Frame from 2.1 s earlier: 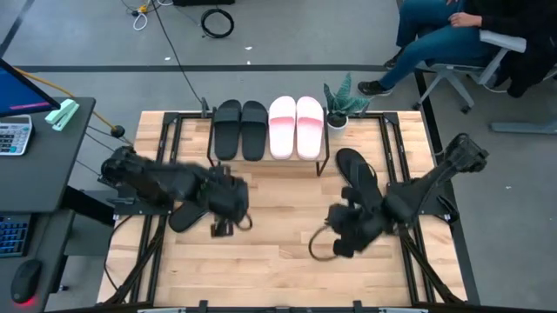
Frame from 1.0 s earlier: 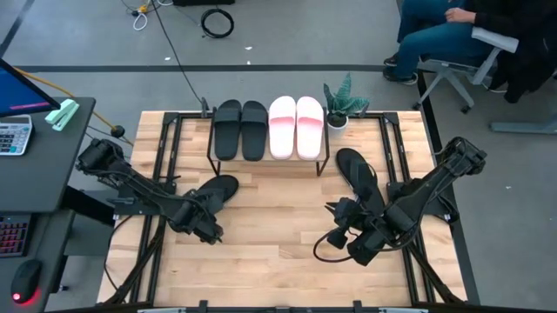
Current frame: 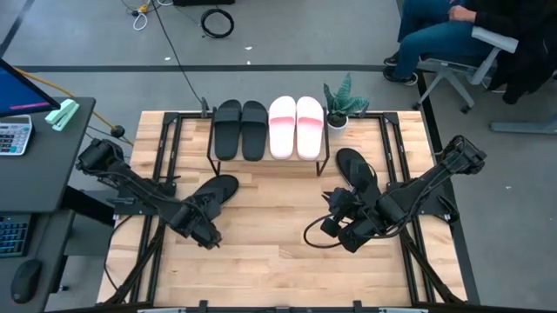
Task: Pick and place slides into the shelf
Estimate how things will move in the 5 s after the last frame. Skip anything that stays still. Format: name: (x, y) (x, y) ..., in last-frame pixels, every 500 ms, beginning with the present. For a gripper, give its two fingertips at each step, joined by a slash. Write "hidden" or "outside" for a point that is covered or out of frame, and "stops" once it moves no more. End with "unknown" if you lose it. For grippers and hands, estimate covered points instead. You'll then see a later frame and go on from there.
black flip-flop: (204, 203) (204, 203) (204, 203) (222, 209) (244, 201) (249, 185) (248, 180) (248, 183) (248, 183) (247, 173) (243, 161)
robot's left gripper: (207, 220)/(212, 226) (197, 219)/(201, 225) (205, 209)/(209, 215) (222, 214)/(222, 214) (253, 192)/(253, 193) (258, 180)/(261, 182) (258, 179)/(264, 183) (250, 191)/(254, 194) (240, 209)/(241, 210) (247, 202)/(248, 203) (242, 187)/(242, 187)

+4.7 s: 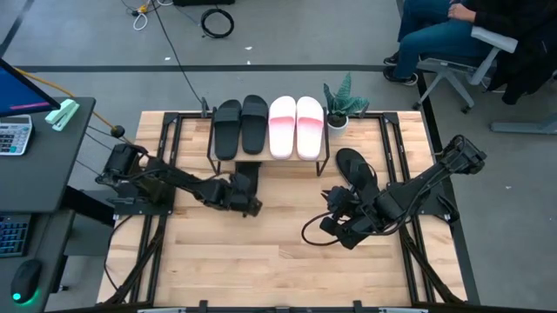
black flip-flop: (246, 168) (241, 156) (236, 155) stops
black flip-flop: (360, 182) (360, 182) (360, 182) (360, 182) (360, 182) (360, 182) (358, 180) (354, 210) (319, 232) (282, 215) (287, 196)
robot's left gripper: (247, 194)/(247, 194) (240, 185)/(240, 185) (232, 184)/(232, 184) (247, 188)/(247, 188) (266, 186)/(266, 186) (276, 172)/(277, 173) (263, 171)/(263, 171) stops
robot's right gripper: (322, 193)/(323, 191) (323, 199)/(324, 196) (327, 212)/(328, 210) (327, 212)/(328, 210) (344, 212)/(346, 210) (351, 191)/(358, 186) (348, 186)/(353, 184) (344, 208)/(345, 208) (316, 237)/(316, 236) (277, 221)/(277, 221) (279, 199)/(280, 198)

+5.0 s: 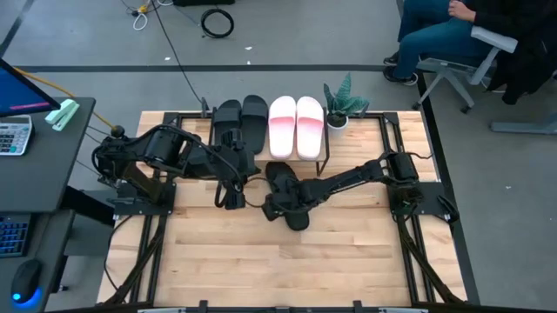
black flip-flop: (287, 196) (287, 196) (287, 196) (286, 194) (279, 173) (276, 161) (275, 160) (274, 161) (270, 161) stops
robot's left gripper: (260, 171)/(260, 172) (257, 171)/(258, 172) (255, 171)/(255, 172) (255, 172)/(255, 172) (255, 172)/(255, 172) (254, 171)/(255, 172) (254, 171)/(255, 173) (254, 171)/(254, 172) (254, 172)/(254, 172) (254, 172)/(254, 172) (247, 188)/(247, 189)
robot's right gripper: (279, 199)/(280, 198) (276, 199)/(280, 196) (290, 223)/(291, 221) (295, 222)/(295, 222) (285, 194)/(285, 194) (277, 178)/(278, 178) (279, 190)/(279, 190) (290, 187)/(290, 187) (275, 186)/(275, 186) (270, 191)/(270, 191) (272, 191)/(273, 191)

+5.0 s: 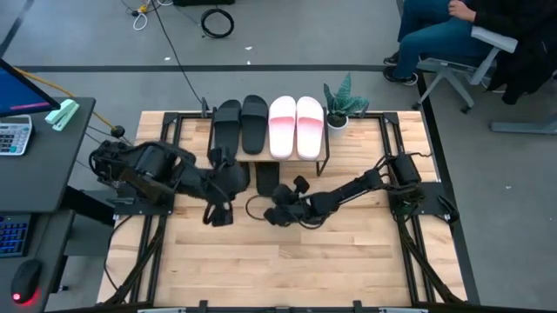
robot's left gripper: (247, 188)/(247, 189) (215, 209)/(214, 211) (198, 184)/(197, 186) (208, 216)/(207, 219) (220, 202)/(220, 203) (222, 184)/(221, 186) (220, 187)/(220, 188) (218, 174)/(217, 176) (218, 171)/(217, 172) (221, 169)/(220, 171) (225, 168)/(225, 169)
robot's right gripper: (272, 191)/(273, 191) (295, 184)/(296, 183) (346, 170)/(346, 169) (339, 187)/(339, 187) (331, 197)/(331, 196) (339, 187)/(339, 186) (340, 190)/(340, 189) (347, 187)/(347, 187) (346, 186)/(346, 186) stops

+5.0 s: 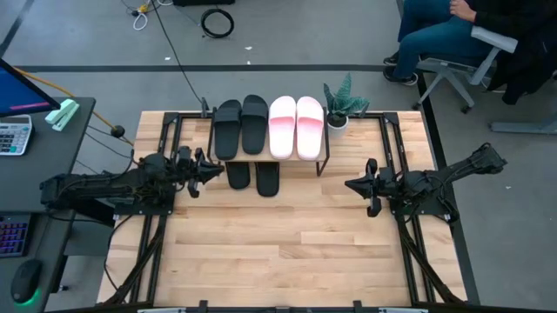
robot's left gripper: (225, 168)/(225, 169) (225, 170)/(225, 170) (224, 169)/(224, 170) (220, 174)/(220, 175) (223, 180)/(222, 182) stops

